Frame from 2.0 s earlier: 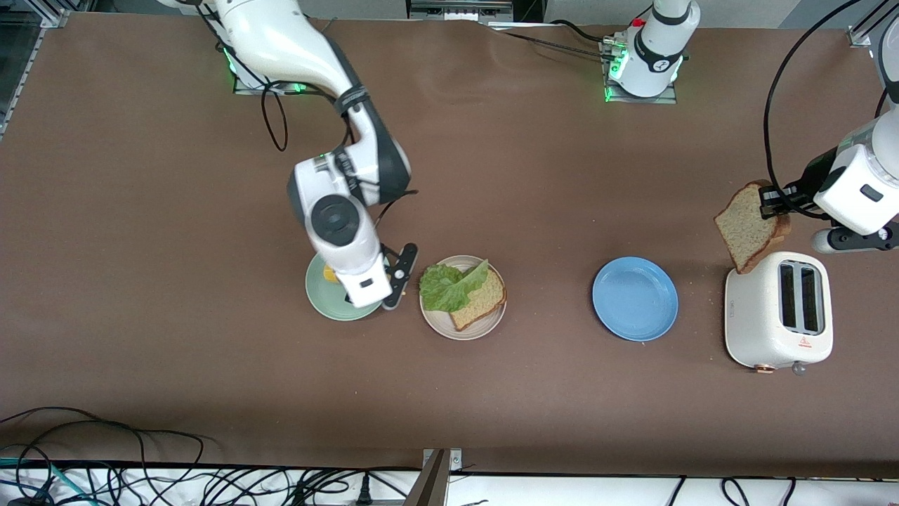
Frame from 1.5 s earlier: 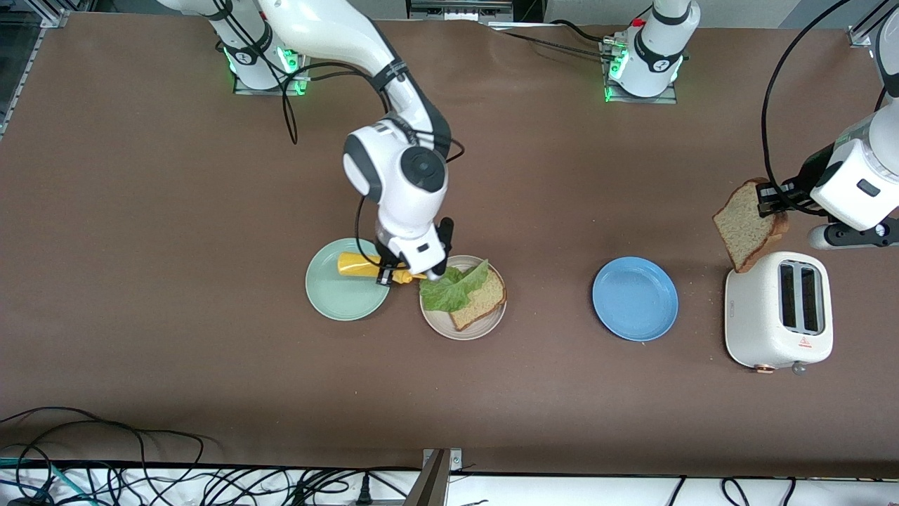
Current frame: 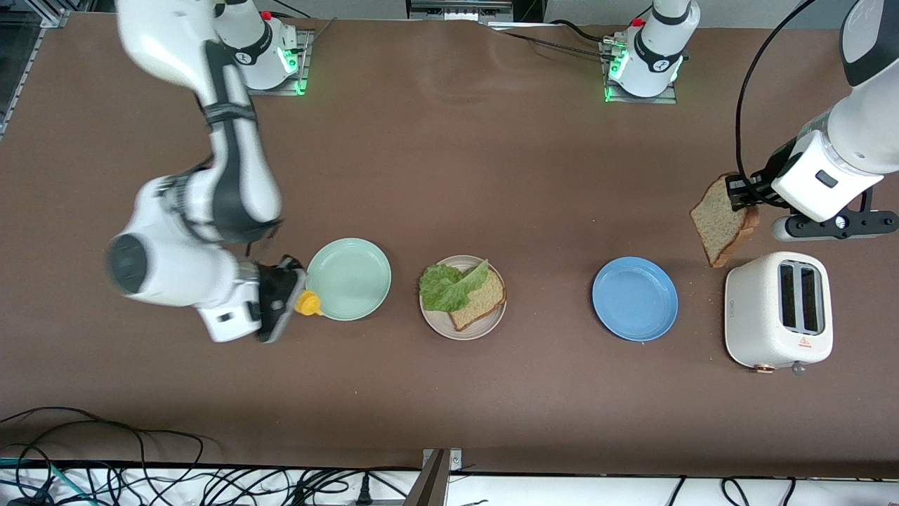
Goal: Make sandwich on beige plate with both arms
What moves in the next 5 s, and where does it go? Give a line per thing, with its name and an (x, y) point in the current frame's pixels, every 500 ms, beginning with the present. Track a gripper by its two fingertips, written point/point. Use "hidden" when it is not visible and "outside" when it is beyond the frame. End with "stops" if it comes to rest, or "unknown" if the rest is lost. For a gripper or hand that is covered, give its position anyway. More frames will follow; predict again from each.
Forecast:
yellow mustard bottle: (306, 302) (252, 297) (237, 283) (244, 277) (251, 272) (261, 270) (267, 270) stops
bread slice: (723, 219) (728, 221) (729, 221) (727, 221) (726, 222) (726, 222) (720, 233) (714, 242) (706, 245) (654, 240) (564, 245)
robot's left gripper: (734, 204)/(739, 204) (738, 205)/(743, 205) (740, 206)/(745, 206) (738, 207)/(744, 206) (737, 208)/(743, 207) (737, 208)/(743, 207) (729, 216)/(735, 215) (726, 226)/(731, 225) (722, 232)/(727, 231) (673, 226)/(677, 225) (565, 232)/(569, 231)
robot's right gripper: (300, 298)/(303, 293) (266, 292)/(268, 287) (254, 283)/(254, 278) (261, 274)/(261, 269) (263, 269)/(262, 265) (274, 267)/(273, 262) (277, 267)/(276, 262) (287, 276)/(283, 255) (265, 286)/(260, 248) (235, 284)/(230, 246) (198, 298)/(196, 259)

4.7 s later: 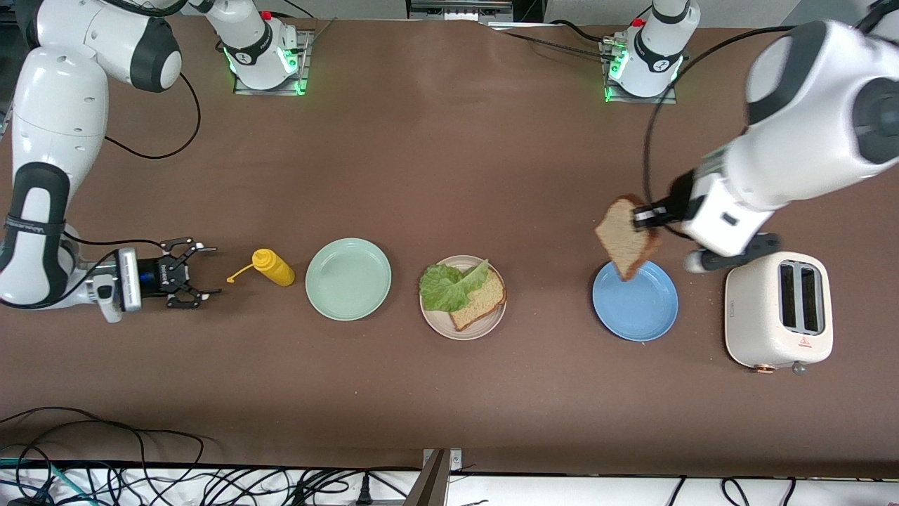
bread slice: (627, 236) (533, 249) (477, 263) (453, 275) (448, 281) (448, 282) (448, 282) (452, 281) (455, 278) stops
robot's left gripper: (633, 224)/(637, 223) (531, 237)/(535, 235) (472, 249)/(476, 247) (451, 268)/(454, 266) (447, 269)/(451, 268) (449, 272)/(452, 270) (450, 274)/(454, 272) (443, 282)/(465, 268) (451, 275)/(479, 260) (452, 273)/(485, 258) (455, 265)/(490, 251)
robot's right gripper: (221, 288)/(217, 250) (187, 299)/(187, 260) (155, 294)/(160, 258) (130, 287)/(147, 253) (84, 254)/(119, 225) (71, 208)/(118, 195) (94, 186)/(142, 183) (69, 157)/(122, 155) (71, 156)/(127, 154) (68, 163)/(124, 162) (64, 166)/(120, 165)

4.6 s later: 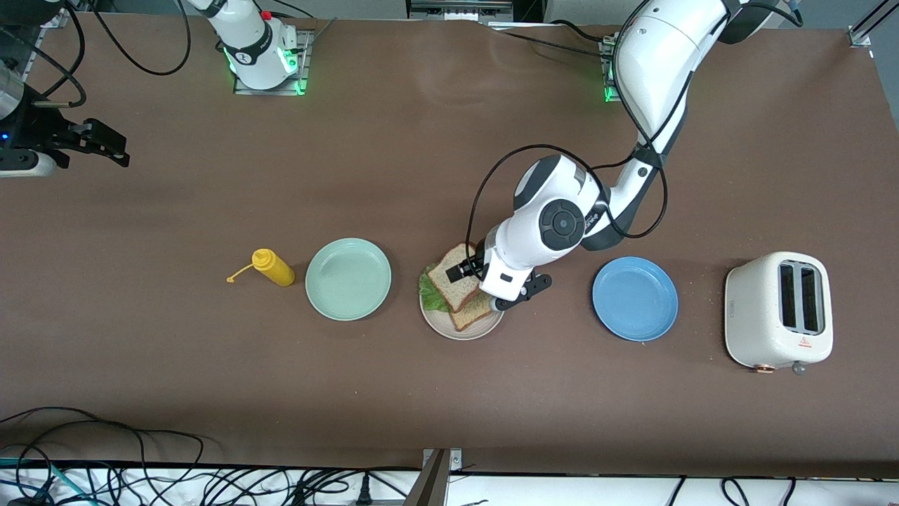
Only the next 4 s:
robot's left gripper: (453, 273)/(485, 258) (456, 264)/(491, 250) (463, 259)/(499, 246) (520, 262)/(559, 249) (620, 246)/(669, 239) (699, 224)/(757, 225) (731, 204)/(789, 205) (748, 207)/(806, 207) (746, 205)/(804, 208)

